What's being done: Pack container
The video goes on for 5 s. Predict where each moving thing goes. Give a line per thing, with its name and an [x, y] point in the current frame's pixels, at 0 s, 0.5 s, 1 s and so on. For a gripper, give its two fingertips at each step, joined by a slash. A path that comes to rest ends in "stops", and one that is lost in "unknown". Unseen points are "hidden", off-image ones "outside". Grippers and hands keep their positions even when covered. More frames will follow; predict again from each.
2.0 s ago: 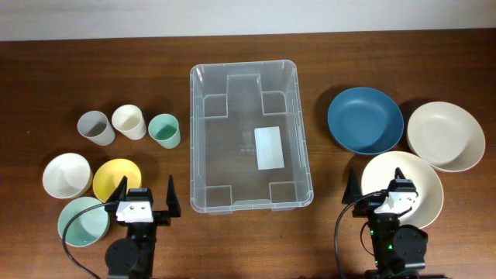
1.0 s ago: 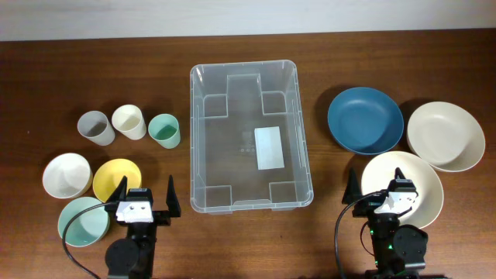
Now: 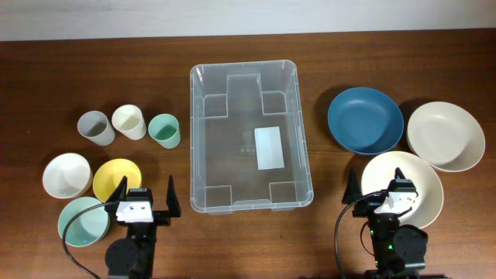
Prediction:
robot's left gripper: [127, 177]/[170, 176] [127, 177]/[170, 176] [127, 177]/[170, 176] [127, 177]/[170, 176] [126, 177]/[170, 176] [123, 176]/[168, 175] [121, 161]/[167, 161] [125, 148]/[170, 149] [125, 140]/[170, 142] stops
robot's right gripper: [352, 168]/[393, 169] [353, 168]/[394, 169] [352, 168]/[393, 169] [352, 168]/[393, 169] [353, 168]/[394, 169] [354, 169]/[396, 171] [362, 153]/[406, 157] [417, 115]/[459, 138] [485, 139]/outside [463, 148]/[478, 180] [451, 149]/[465, 176]

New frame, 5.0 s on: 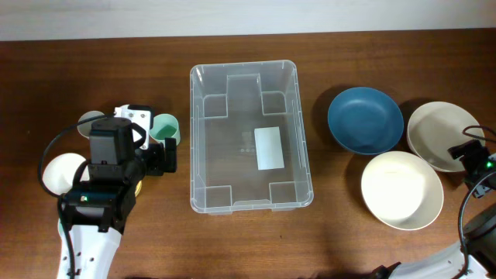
large beige bowl: [446, 136] [446, 136] [437, 133] [452, 114] [352, 75] [273, 75] [253, 102] [248, 120] stops
robot's left gripper: [127, 140]/[172, 141] [127, 139]/[172, 141] [127, 139]/[172, 140] [127, 138]/[172, 140] [127, 138]/[172, 140] [81, 155]/[126, 140] [73, 146]/[120, 131] stops
robot's right gripper: [451, 149]/[465, 176] [450, 153]/[457, 167] [452, 161]/[452, 161] [467, 145]/[467, 145] [397, 68]/[397, 68] [300, 74]/[300, 74] [278, 102]/[278, 102] [281, 85]/[297, 82] [421, 80]/[447, 93] [379, 126]/[399, 136] [382, 134]/[384, 135]

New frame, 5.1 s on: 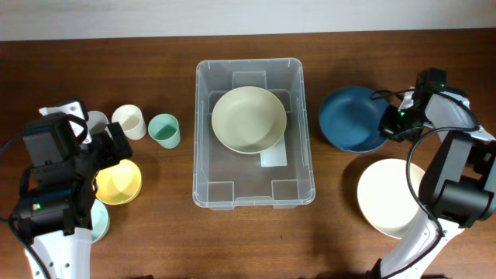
large blue bowl: [356, 119] [318, 112] [280, 104] [251, 104] [251, 118] stops
large cream bowl: [398, 198] [398, 198] [398, 198] [398, 198] [398, 198] [398, 198] [398, 198] [398, 198] [397, 196] [398, 177] [401, 142]
robot's right gripper: [382, 134]/[382, 134] [395, 100]/[395, 100] [305, 77]/[306, 77] [278, 92]/[286, 91] [362, 65]/[378, 70] [475, 130]/[488, 145] [441, 198]/[455, 231] [409, 220]/[417, 250] [410, 216]/[414, 234] [412, 224]/[412, 224] [419, 177]/[419, 177]

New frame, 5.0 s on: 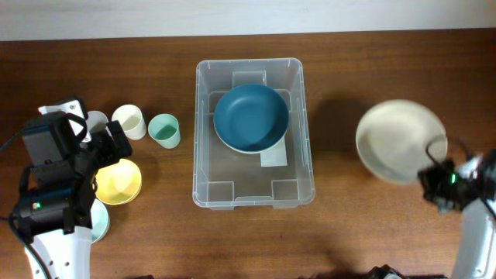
large cream bowl: [401, 142] [315, 60] [255, 95] [251, 117] stops
grey cup: [96, 128] [96, 128] [96, 128] [96, 128] [96, 128] [96, 128] [96, 128] [96, 128] [97, 128] [152, 130] [207, 131]
robot's left gripper: [72, 143]/[119, 128] [72, 143]/[119, 128] [72, 143]/[119, 128] [72, 143]/[119, 128] [86, 139]/[130, 127] [121, 109]/[164, 109] [106, 111]/[149, 110] [36, 132]/[76, 113] [73, 138]/[91, 129] [82, 127]/[82, 126] [112, 68]/[113, 68]
robot's right gripper: [419, 177]/[419, 177] [352, 76]/[352, 76] [285, 100]/[285, 100] [293, 99]/[307, 99] [427, 97]/[451, 109] [427, 155]/[453, 172] [397, 188]/[422, 203] [397, 187]/[421, 202] [396, 188]/[421, 203] [396, 188]/[421, 203] [397, 185]/[422, 199]

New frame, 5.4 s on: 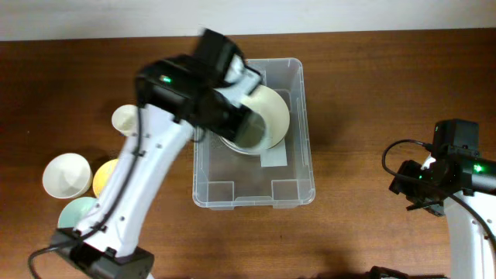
grey cup: [251, 133] [281, 150] [274, 168] [276, 170] [284, 179] stops
cream cup: [129, 122] [129, 122] [129, 122] [129, 122] [129, 122] [129, 122] [129, 122] [130, 121] [132, 114] [135, 85] [187, 114]
robot's left gripper: [239, 125]/[239, 125] [268, 144]/[268, 145] [259, 164]/[259, 164] [261, 167]/[261, 167] [267, 172]/[275, 174] [243, 150]/[261, 153] [90, 96]/[118, 86] [107, 131]/[128, 122] [121, 127]/[122, 127] [122, 94]/[123, 93] [243, 117]/[243, 117]

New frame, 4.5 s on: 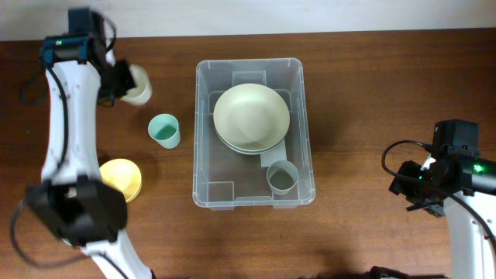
cream cup: [135, 85] [187, 114] [239, 143] [291, 171] [287, 174] [284, 176] stops
robot's left gripper: [122, 94]/[123, 93] [243, 117]/[243, 117] [277, 164]/[277, 164] [278, 164]/[278, 164] [272, 158]/[272, 158] [263, 151]/[280, 164] [198, 102]/[225, 111] [118, 108]/[142, 100] [147, 127]/[163, 123] [147, 129]/[160, 126] [156, 134]/[156, 134]

